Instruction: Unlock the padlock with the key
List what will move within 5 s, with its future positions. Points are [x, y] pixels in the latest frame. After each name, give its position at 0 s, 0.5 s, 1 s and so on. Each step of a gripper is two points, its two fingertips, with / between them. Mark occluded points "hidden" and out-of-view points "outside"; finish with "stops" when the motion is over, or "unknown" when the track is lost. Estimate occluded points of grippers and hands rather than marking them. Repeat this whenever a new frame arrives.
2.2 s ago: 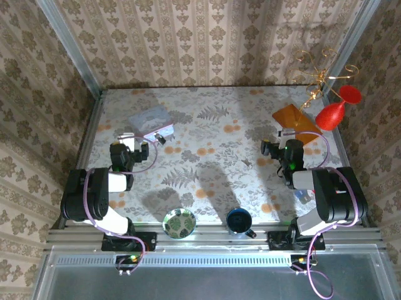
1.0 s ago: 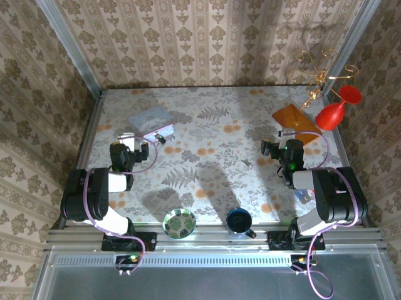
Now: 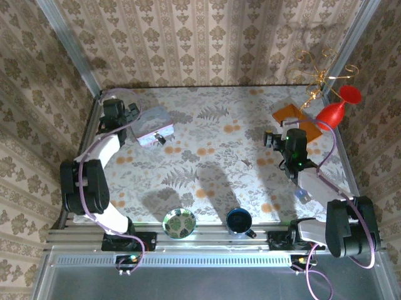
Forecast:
pale blue and pink tin box: [152, 126] [152, 126] [164, 124] [178, 129] [188, 133] [193, 139] [197, 146] stops
small black padlock: [160, 139] [160, 139] [164, 139] [180, 143] [190, 148] [196, 154] [202, 162] stops
robot's left gripper: [112, 117]/[132, 108] [124, 120]/[141, 112] [142, 114]/[154, 110] [158, 121]/[170, 118] [165, 124]/[177, 122] [172, 126]/[184, 124] [174, 138]/[186, 136] [166, 137]/[184, 134] [162, 133]/[183, 128] stops
robot's right gripper: [270, 132]/[293, 132] [267, 131]/[291, 131] [257, 124]/[280, 124] [228, 130]/[249, 130] [203, 127]/[217, 128] [202, 132]/[213, 132] [206, 141]/[218, 142] [219, 142]/[233, 141] [255, 163]/[266, 164] [250, 161]/[258, 159] [246, 161]/[252, 159]

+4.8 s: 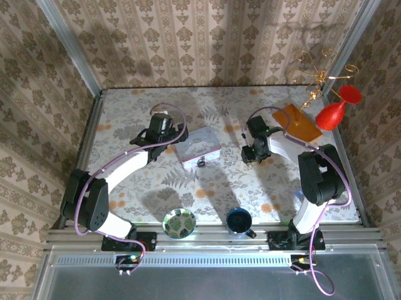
small silver key: [246, 163] hidden hidden hidden hidden hidden hidden [218, 129] stops
robot's left gripper: [161, 133]/[182, 129] [160, 133]/[181, 128] [159, 133]/[180, 128] [158, 132]/[179, 127] [157, 130]/[179, 126] [174, 127]/[190, 124] [201, 127]/[209, 128] [210, 126]/[215, 128] [213, 125]/[216, 126] stops
robot's right gripper: [246, 159]/[253, 157] [245, 162]/[251, 161] [245, 165]/[250, 163] [248, 165]/[249, 164] [247, 159]/[247, 159] [237, 143]/[238, 143] [225, 133]/[226, 133] [221, 132]/[221, 132] [220, 134]/[220, 134] stops

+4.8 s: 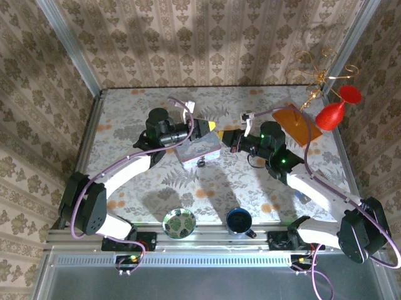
small silver key: [217, 130] [215, 126] [214, 124] [214, 123] [215, 122] [224, 126] [232, 130] hidden hidden hidden hidden
robot's left gripper: [215, 124]/[215, 124] [214, 120]/[214, 120] [213, 117]/[213, 117] [213, 117]/[213, 117] [212, 116]/[213, 116] [196, 119]/[206, 118] [187, 157]/[204, 158] [193, 166]/[207, 168] [194, 160]/[206, 160] stops
robot's right gripper: [219, 133]/[220, 133] [214, 132]/[218, 131] [215, 126]/[217, 125] [216, 127]/[218, 126] [217, 127]/[217, 127] [227, 128]/[227, 128] [244, 137]/[245, 137] [258, 142]/[259, 142] [257, 142]/[258, 142] stops

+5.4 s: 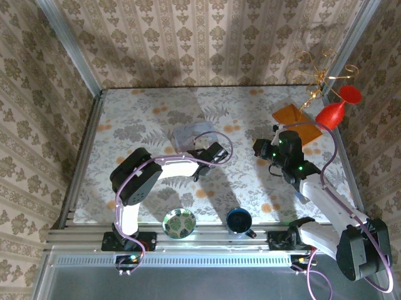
pale blue and pink tin box: [196, 141] [196, 140] [197, 140] [197, 140] [197, 140] [197, 140] [198, 139] [199, 139] [202, 139] [205, 139] [208, 138]
small silver key: [254, 141] [255, 141] [256, 141] [255, 142] [253, 143] [251, 144] [247, 146] [242, 148] [234, 153] [226, 159] [224, 163]
robot's left gripper: [195, 156]/[206, 156] [195, 157]/[205, 155] [196, 157]/[205, 156] [196, 157]/[205, 156] [197, 158]/[204, 157] [198, 159]/[208, 157] [199, 158]/[205, 158] [204, 155]/[210, 153] [211, 153]/[217, 152] [213, 157]/[218, 155] [214, 155]/[220, 152]
robot's right gripper: [255, 143]/[255, 143] [256, 142]/[256, 142] [256, 142]/[256, 142] [256, 143]/[256, 143] [256, 143]/[256, 143] [253, 149]/[253, 149] [253, 148]/[253, 148] [242, 154]/[243, 154] [229, 162]/[229, 162] [226, 163]/[226, 163] [227, 167]/[228, 167]

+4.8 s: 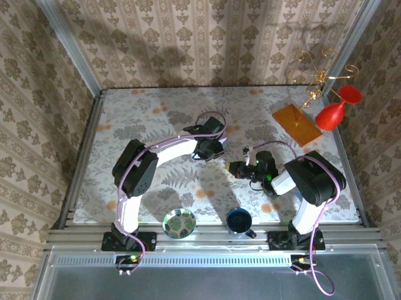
pale blue and pink tin box: [207, 139] [210, 137] [213, 136] [214, 134] stops
small silver key: [224, 163] [224, 163] [226, 162] [230, 160] [233, 159] [233, 155] [231, 157] [231, 156] stops
robot's left gripper: [214, 156]/[219, 153] [218, 154]/[223, 151] [221, 154]/[226, 151] [223, 152]/[227, 148] stops
robot's right gripper: [227, 166]/[227, 166] [227, 166]/[227, 166] [228, 165]/[229, 165] [233, 163]/[233, 163] [235, 162]/[235, 162] [234, 159]/[234, 159] [232, 161]/[233, 161] [231, 158]/[231, 158] stops

